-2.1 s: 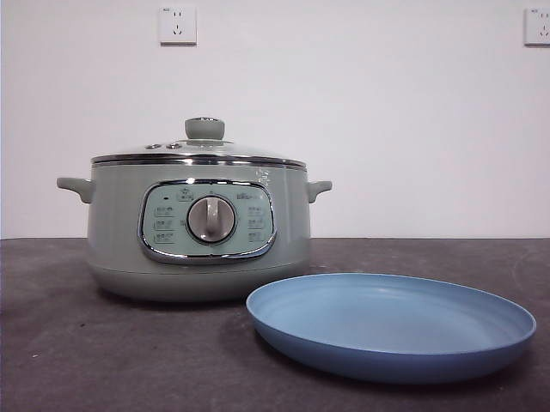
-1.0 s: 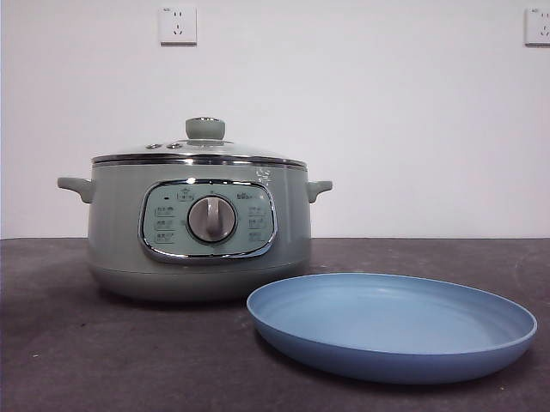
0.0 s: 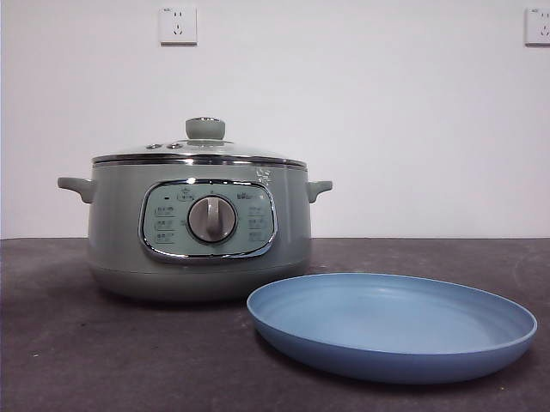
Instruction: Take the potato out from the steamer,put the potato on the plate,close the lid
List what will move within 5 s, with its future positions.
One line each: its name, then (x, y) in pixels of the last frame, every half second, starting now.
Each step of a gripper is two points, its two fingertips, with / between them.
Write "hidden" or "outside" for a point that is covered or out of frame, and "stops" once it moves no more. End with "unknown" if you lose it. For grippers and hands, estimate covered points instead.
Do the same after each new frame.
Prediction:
glass lid with knob: (199, 148) (199, 148) (199, 148) (199, 148) (200, 148) (192, 123) (141, 48) (86, 1) hidden hidden hidden
left gripper: outside (96, 12)/(131, 0) (174, 78)/(218, 50) (185, 138)/(239, 125) (191, 142)/(237, 134) (185, 110)/(220, 105) (166, 57)/(203, 51) outside outside outside outside
right gripper: outside outside outside outside outside outside (428, 1)/(472, 45) (257, 38)/(323, 91) (187, 118)/(256, 141) (170, 181)/(238, 188) (172, 209)/(238, 212)

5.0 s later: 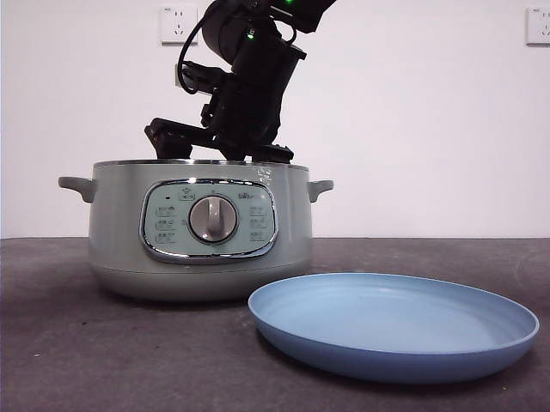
glass lid with knob: hidden hidden hidden hidden hidden hidden (93, 1) (129, 36) (178, 93) (197, 138) (203, 148)
orange-brown potato: hidden hidden (271, 89) (353, 43) (390, 176) (387, 287) (384, 301) (383, 301) stops
left gripper: outside outside outside outside outside outside outside outside (171, 70)/(207, 66) (190, 124)/(224, 120) (196, 138)/(229, 134)
right gripper: (172, 210)/(238, 213) (188, 206)/(230, 208) outside outside (347, 164)/(411, 152) (344, 272)/(402, 261) (337, 292)/(407, 280) (345, 232)/(429, 232) (383, 117)/(465, 132) (464, 0)/(528, 16) (477, 0)/(540, 9)

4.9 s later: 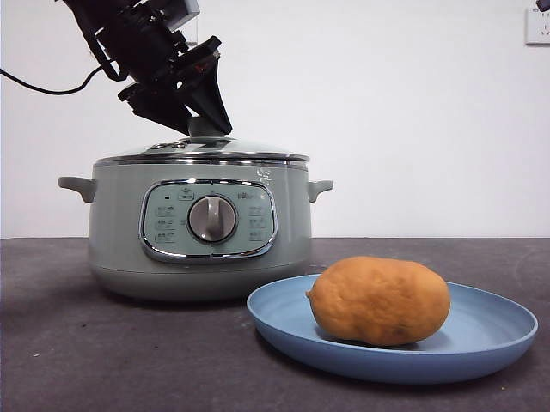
left gripper: (196, 138)/(229, 134) (196, 138)/(229, 134) (194, 138)/(230, 133) (182, 140)/(230, 130) outside outside outside outside outside outside outside
right gripper: (477, 0)/(540, 9) (478, 0)/(541, 10) (480, 0)/(543, 13) (479, 0)/(540, 15) (474, 0)/(525, 27) outside outside outside outside outside outside

